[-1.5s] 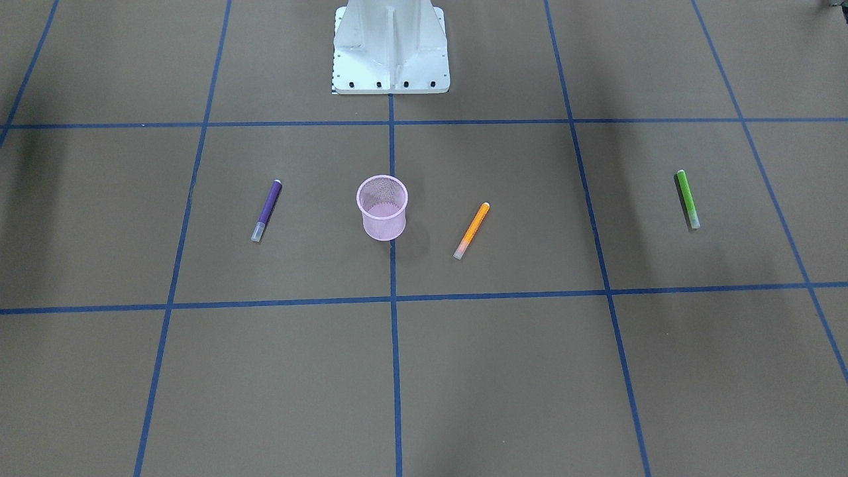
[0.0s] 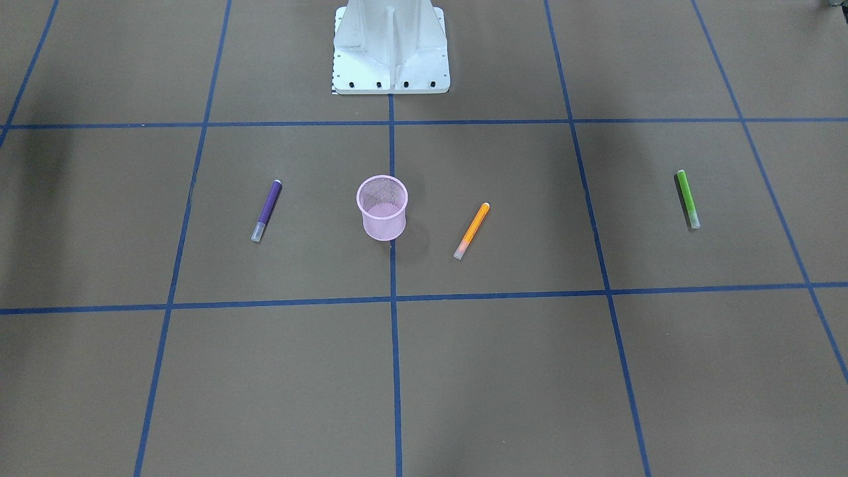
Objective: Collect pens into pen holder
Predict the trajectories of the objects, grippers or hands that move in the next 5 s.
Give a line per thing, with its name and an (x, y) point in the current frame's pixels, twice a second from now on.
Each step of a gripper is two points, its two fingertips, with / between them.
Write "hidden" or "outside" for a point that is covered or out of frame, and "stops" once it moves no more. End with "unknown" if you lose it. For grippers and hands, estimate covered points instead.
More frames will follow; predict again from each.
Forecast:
robot's left gripper: outside outside outside/(802, 200) (791, 232)/(745, 223) (758, 234)/(712, 227) (744, 230)/(699, 223) (726, 222)/(685, 216) (723, 211)/(691, 207) (712, 212)/(682, 208) (700, 213)/(682, 210) (692, 212)/(682, 210)

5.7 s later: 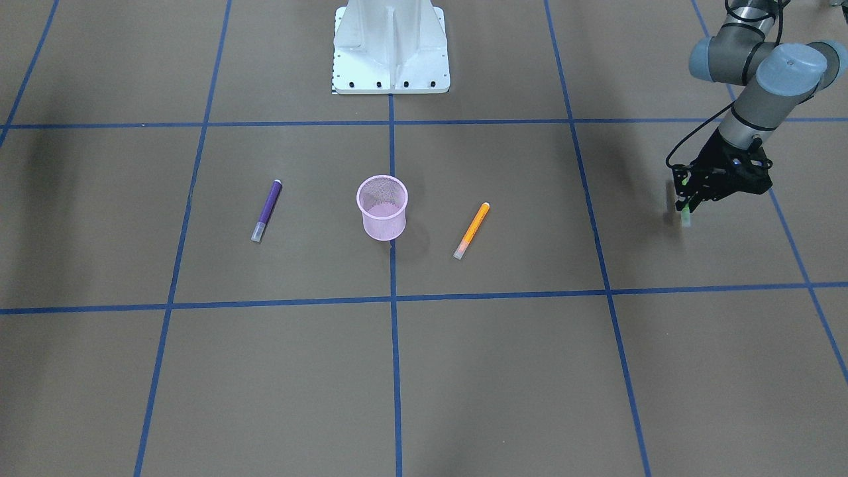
green pen: (682, 197) (649, 219) (565, 220) (449, 207) (395, 194) (384, 194) (382, 203) stops
robot's left gripper: (686, 211)/(678, 210) (646, 238)/(637, 235) (513, 244)/(505, 238) (406, 221)/(399, 212) (382, 209)/(375, 200) (370, 192)/(364, 184) (373, 196)/(358, 174) (386, 206)/(355, 164) (419, 238)/(380, 202) (558, 261)/(514, 231) (709, 242)/(659, 217)

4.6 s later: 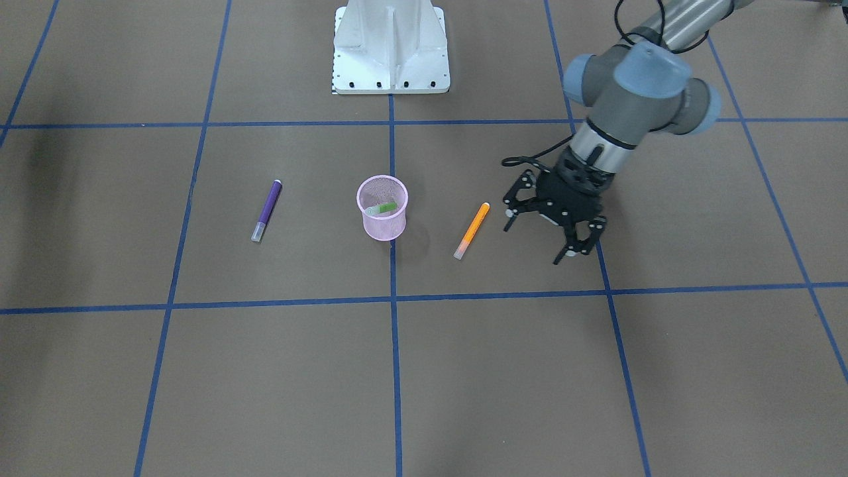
robot's left gripper: (591, 259)/(545, 230) (725, 236)/(675, 212) (763, 219)/(713, 198) stops
robot's right gripper: outside outside outside outside outside outside outside outside outside outside (13, 229)/(3, 234)

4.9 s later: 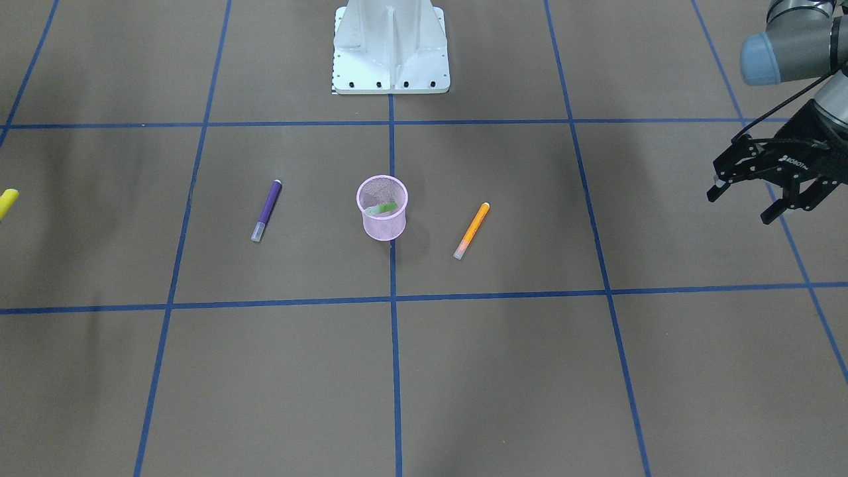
yellow pen: (3, 208) (124, 203) (245, 197) (318, 197) (344, 203) (369, 208) (383, 211) stops
robot's right gripper: outside (94, 227)/(85, 231) (247, 218)/(237, 221) (347, 203)/(337, 205) (384, 208)/(374, 209) (403, 198)/(373, 202) (391, 199)/(337, 203) (326, 219)/(272, 218) (280, 220)/(230, 216) (290, 222)/(248, 216) (271, 228)/(251, 225)

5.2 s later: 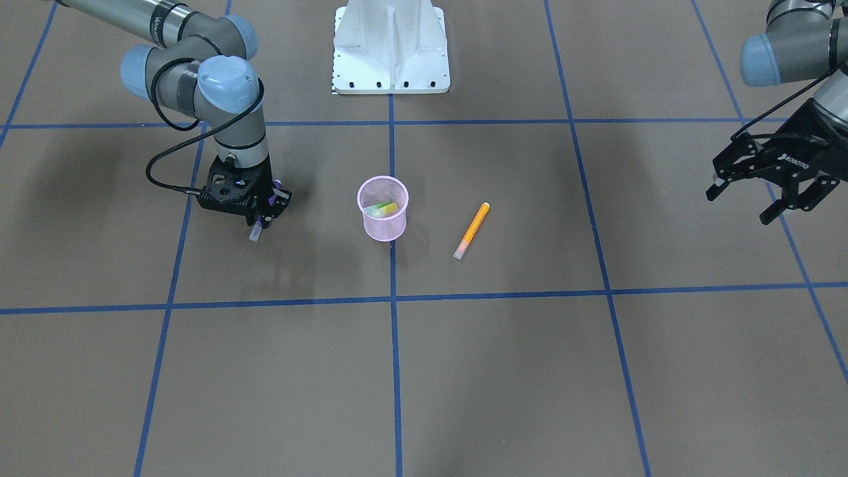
purple pen: (265, 211) (273, 211) (281, 212) (295, 210) (330, 203) (361, 201) (377, 204) (380, 207) stops
robot's left gripper: (760, 221)/(710, 199) (760, 221)/(710, 199) (760, 221)/(710, 199) (760, 221)/(710, 200) (761, 222)/(711, 201) (761, 224)/(712, 204) (761, 226)/(712, 206) (746, 226)/(699, 206) (650, 229)/(608, 204) (559, 245)/(517, 224) (522, 259)/(481, 238)
robot's right gripper: (267, 228)/(253, 226) (267, 226)/(256, 224) (272, 225)/(263, 224) (298, 227)/(289, 226) (343, 212)/(334, 211) (371, 210)/(362, 210) (383, 210)/(366, 209) (395, 211)/(347, 209) (347, 230)/(292, 226) (238, 238)/(175, 243) (139, 239)/(71, 252)

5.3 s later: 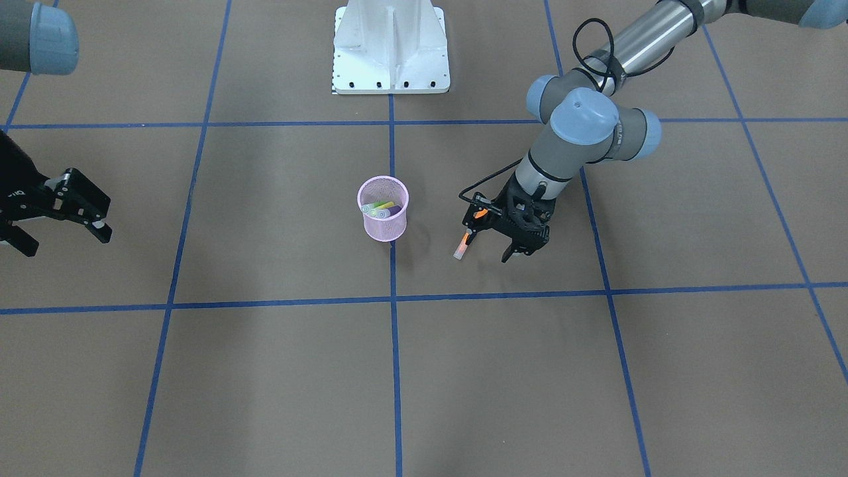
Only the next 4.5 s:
orange pen: (472, 231) (472, 231) (471, 232) (471, 233) (470, 235) (446, 215) (416, 190) (390, 187) (384, 195) (383, 205)
robot's left gripper: (504, 259)/(469, 242) (479, 253)/(454, 240) (474, 250)/(455, 241) (470, 248)/(455, 240) (467, 250)/(460, 247) (442, 228)/(435, 223) (408, 201)/(402, 194) (380, 195)/(374, 188) (378, 199)/(371, 190) (395, 212)/(365, 173)

